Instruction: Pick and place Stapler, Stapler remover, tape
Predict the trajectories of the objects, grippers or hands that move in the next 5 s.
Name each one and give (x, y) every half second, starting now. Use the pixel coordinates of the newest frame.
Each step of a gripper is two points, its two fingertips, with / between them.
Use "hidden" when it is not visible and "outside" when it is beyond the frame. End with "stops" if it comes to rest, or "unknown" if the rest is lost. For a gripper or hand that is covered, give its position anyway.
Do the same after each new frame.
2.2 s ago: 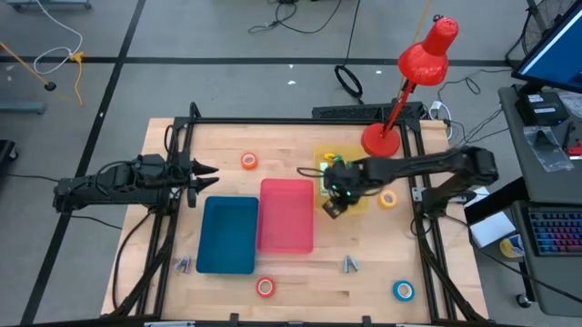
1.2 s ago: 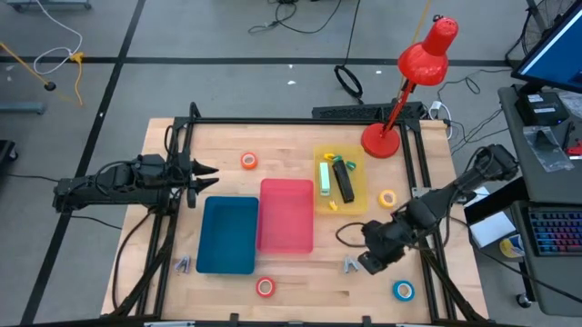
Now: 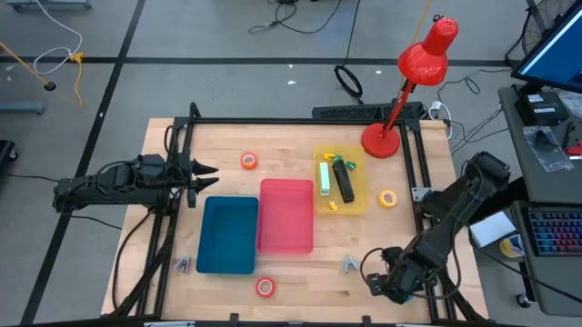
blue tape roll: hidden hidden (403, 291) (402, 292) (381, 273) (334, 221) (299, 201) (281, 205) (269, 206) stops
robot's left gripper: (220, 171)/(221, 179) (220, 171)/(221, 179) (220, 171)/(221, 179) (220, 171)/(221, 179) (220, 166)/(221, 173) (220, 164)/(220, 171) (237, 174)/(237, 181) (257, 183)/(256, 190) (264, 192)/(263, 200) stops
robot's right gripper: (390, 296)/(403, 294) (395, 296)/(408, 294) (391, 296)/(403, 294) (392, 296)/(400, 295) (375, 294)/(376, 294) (329, 225)/(330, 224) (296, 206)/(296, 205) (277, 208)/(277, 207) (265, 216)/(265, 215) (265, 212)/(265, 211) (264, 209)/(264, 208)

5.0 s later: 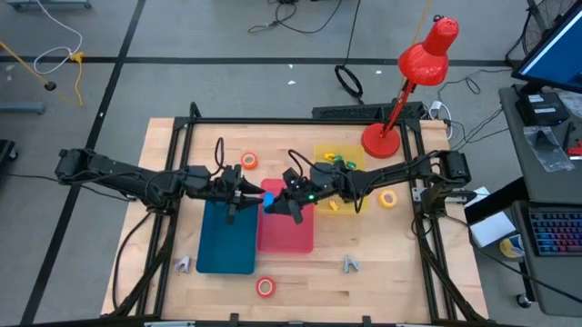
blue tape roll: (268, 203) (267, 208) (267, 208) (267, 209) (267, 210) (264, 215) stops
robot's left gripper: (266, 193)/(265, 201) (266, 193)/(265, 201) (265, 194)/(265, 204) (266, 190)/(265, 203) (266, 192)/(265, 205) (265, 199)/(263, 212) (265, 201)/(262, 213) (264, 205)/(261, 218) (262, 210)/(258, 223) (262, 210)/(258, 222) (263, 204)/(261, 216)
robot's right gripper: (264, 209)/(264, 208) (264, 214)/(264, 213) (263, 213)/(263, 212) (263, 214)/(263, 213) (263, 215)/(264, 214) (258, 221)/(258, 221) (257, 216)/(257, 216) (257, 217)/(257, 216) (257, 214)/(257, 213) (260, 222)/(261, 222) (259, 222)/(260, 221)

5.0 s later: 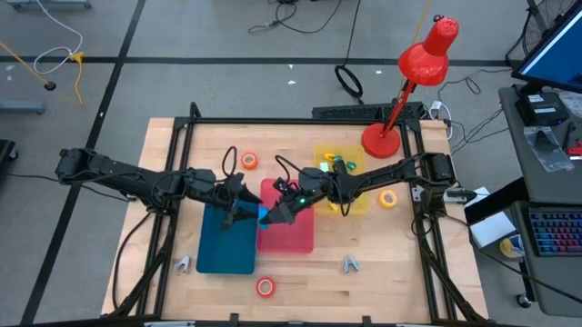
blue tape roll: (263, 217) (261, 218) (254, 220) (229, 214) (223, 215) stops
robot's left gripper: (263, 204)/(261, 216) (268, 204)/(266, 216) (259, 216)/(258, 217) (227, 204)/(227, 206) (215, 211)/(216, 212) (214, 210)/(216, 214) (217, 201)/(221, 209) (223, 180)/(227, 187) (230, 175)/(232, 184) (235, 181)/(237, 190) (234, 185)/(235, 193)
robot's right gripper: (259, 222)/(260, 221) (258, 222)/(258, 221) (265, 234)/(265, 233) (267, 232)/(268, 230) (265, 222)/(264, 219) (264, 215)/(262, 212) (273, 231)/(270, 228) (309, 262)/(310, 260) (368, 224)/(375, 222) (385, 209)/(391, 207) (382, 207)/(386, 204)

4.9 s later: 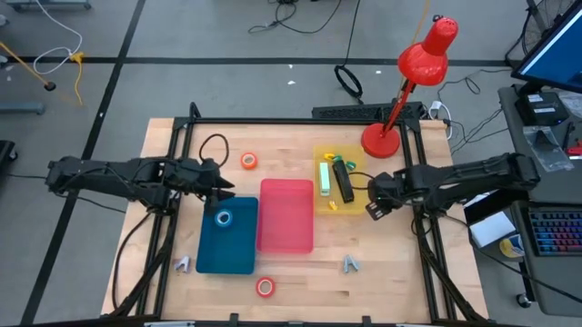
yellow tape roll: hidden hidden hidden hidden hidden hidden hidden hidden (303, 183) (295, 182) (282, 181)
robot's left gripper: (235, 186)/(237, 195) (230, 184)/(232, 192) (230, 184)/(231, 192) (230, 184)/(231, 192) (230, 184)/(231, 192) (228, 185)/(230, 193) (229, 185)/(231, 193) (235, 186)/(235, 194) (250, 185)/(250, 194) (266, 182)/(266, 193) (271, 181)/(272, 192)
robot's right gripper: (382, 208)/(386, 205) (382, 203)/(386, 200) (385, 203)/(389, 200) (383, 204)/(393, 197) (385, 207)/(393, 198) (383, 209)/(390, 201) (389, 209)/(390, 208) (353, 198)/(354, 198) (310, 179)/(310, 179) (294, 181)/(294, 181) (275, 181)/(274, 181)

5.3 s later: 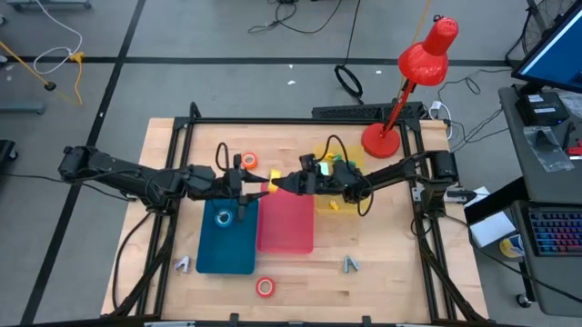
yellow tape roll: (274, 181) (270, 181) (256, 193) (234, 203) hidden hidden hidden hidden (245, 216) stops
robot's left gripper: (270, 180)/(271, 191) (271, 184)/(271, 192) (256, 201)/(256, 203) (233, 206)/(233, 208) (243, 222)/(243, 224) (246, 219)/(247, 221) (245, 219)/(247, 225) (245, 184)/(248, 191) (243, 161)/(246, 167) (244, 158)/(247, 164) (252, 158)/(254, 165)
robot's right gripper: (271, 181)/(271, 181) (267, 183)/(266, 183) (274, 211)/(272, 213) (280, 207)/(275, 208) (280, 206)/(275, 206) (281, 205)/(275, 205) (281, 205)/(275, 205) (290, 202)/(282, 201) (290, 195)/(284, 193) (312, 184)/(313, 178) (334, 171)/(336, 166)

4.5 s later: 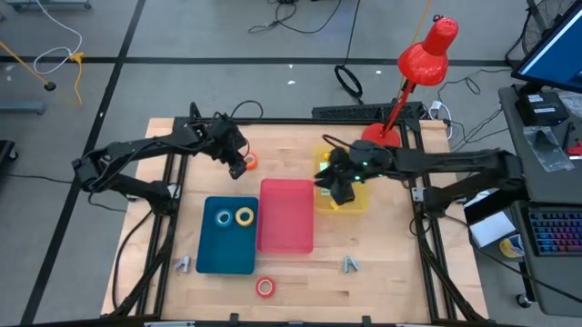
orange tape roll: (248, 161) (248, 161) (248, 161) (248, 161) hidden (218, 172) (211, 192) hidden hidden hidden hidden
robot's left gripper: (244, 158)/(247, 164) (252, 158)/(254, 165) (249, 160)/(251, 166) (248, 157)/(253, 169) (247, 165)/(251, 174) (229, 160)/(230, 161) (210, 204)/(210, 206) (211, 243)/(210, 246) (213, 251)/(212, 253) (218, 249)/(217, 254) (217, 250)/(218, 260)
robot's right gripper: (312, 184)/(313, 178) (334, 171)/(336, 166) (339, 172)/(342, 166) stops

